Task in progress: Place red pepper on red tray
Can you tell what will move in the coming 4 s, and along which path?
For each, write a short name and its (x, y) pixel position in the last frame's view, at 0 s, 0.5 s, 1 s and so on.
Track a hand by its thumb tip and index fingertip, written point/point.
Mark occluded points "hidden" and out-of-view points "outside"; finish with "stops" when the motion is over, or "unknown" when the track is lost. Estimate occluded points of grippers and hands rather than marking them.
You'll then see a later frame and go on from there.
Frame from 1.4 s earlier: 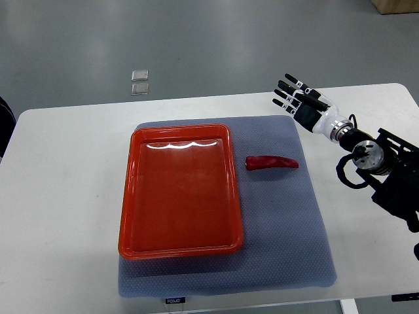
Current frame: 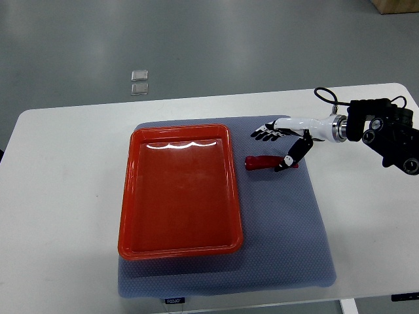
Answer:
red pepper: (271, 162) (271, 162) (268, 156) (250, 148) (197, 152) (196, 168) (195, 184) (195, 190) (195, 190)
black and white robot hand: (276, 169)/(251, 135) (275, 168)/(254, 144) (271, 160)/(258, 149) (255, 152)/(241, 141) (206, 150)/(191, 137) (209, 144)/(195, 119) (212, 137)/(199, 102) (245, 120)/(233, 89) (284, 101)/(271, 84)

